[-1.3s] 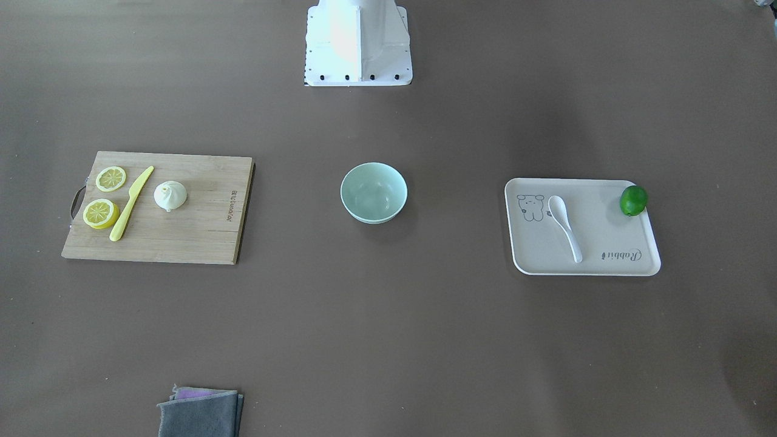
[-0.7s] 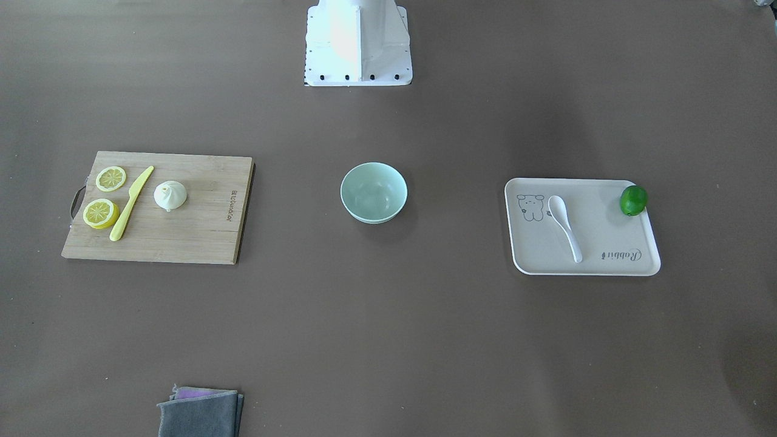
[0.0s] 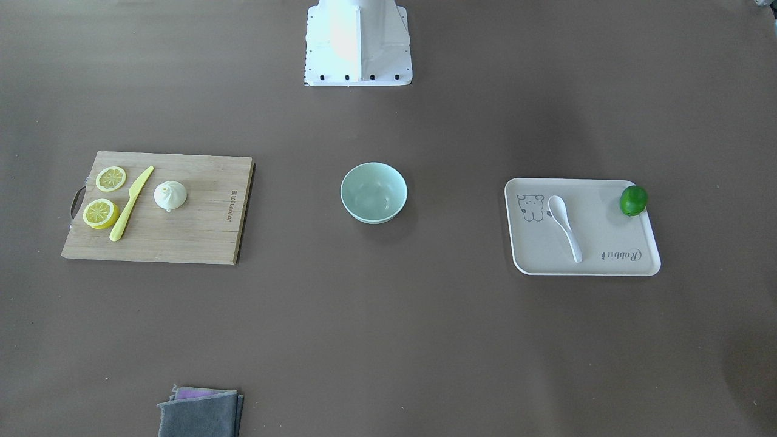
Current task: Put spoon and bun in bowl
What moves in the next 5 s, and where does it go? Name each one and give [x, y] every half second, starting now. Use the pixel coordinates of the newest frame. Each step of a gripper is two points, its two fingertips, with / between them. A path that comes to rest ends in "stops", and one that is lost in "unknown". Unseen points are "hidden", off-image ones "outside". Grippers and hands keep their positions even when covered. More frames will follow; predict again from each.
robot's left gripper: outside outside outside outside [774, 205]/[720, 194] [690, 225]/[641, 223] [625, 230]/[580, 231] [597, 239]/[555, 241] [591, 242]/[551, 243] [587, 242]/[556, 243] [583, 242]/[560, 243]
robot's right gripper: outside outside outside outside outside outside outside outside [5, 199]/outside [12, 198]/outside [21, 199]/outside

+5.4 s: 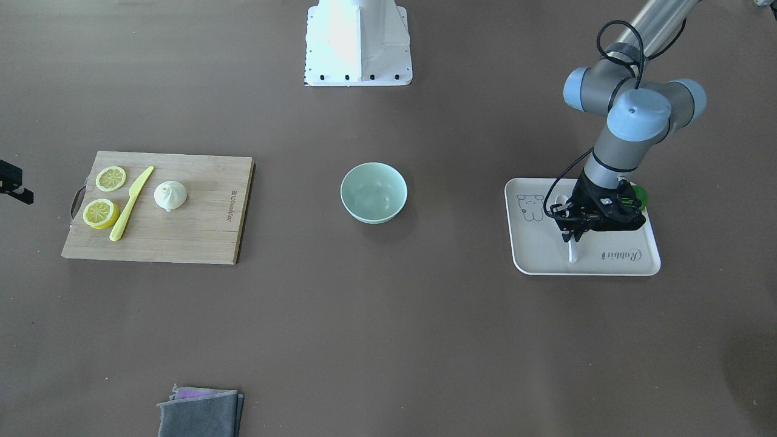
white spoon: [567, 226] [533, 217] [499, 209] [465, 201] [452, 196] [437, 192] [414, 195] [391, 197] [378, 201] [378, 207] [378, 208]
white bun: [170, 195] [170, 195] [170, 195] [170, 195] [172, 195] [174, 195] [176, 193] [178, 191] [196, 188] [231, 183] [289, 174]
robot's left gripper: [574, 241]/[564, 241] [570, 241]/[563, 241] [524, 235]/[516, 236] [470, 219]/[462, 220] [454, 214]/[446, 215] [444, 211]/[436, 212] [404, 205]/[396, 205] [385, 205]/[378, 206] [383, 210]/[376, 210] [419, 220]/[382, 222] [529, 235]/[480, 232]
robot's right gripper: [33, 200]/outside [62, 203]/[11, 221] [123, 208]/[74, 223] [169, 203]/[124, 208] [191, 193]/[151, 196] [180, 192]/[170, 193] [177, 189]/[167, 190] [183, 186]/[176, 187] [188, 186]/[181, 188] [230, 179]/[223, 180] [301, 165]/[294, 167]

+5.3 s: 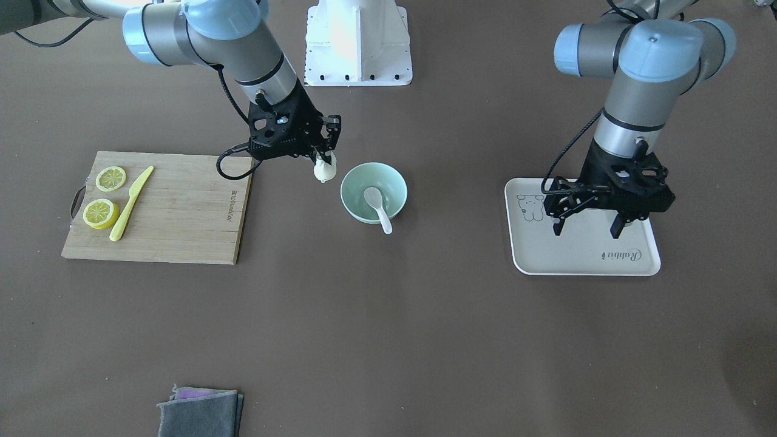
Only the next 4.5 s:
white bun: [324, 168] [361, 178] [364, 183] [362, 186] stops
robot's left gripper: [607, 237]/[554, 234] [667, 236]/[613, 237] [688, 231]/[635, 233] [696, 219]/[645, 221] [707, 213]/[654, 211] [750, 194]/[695, 187] outside/[752, 165] outside outside outside
robot's right gripper: [329, 164]/[322, 165] [368, 175]/[361, 176] [377, 175]/[362, 177] [389, 166]/[345, 172] [335, 174]/[288, 180] [165, 204]/[111, 209] outside outside outside outside

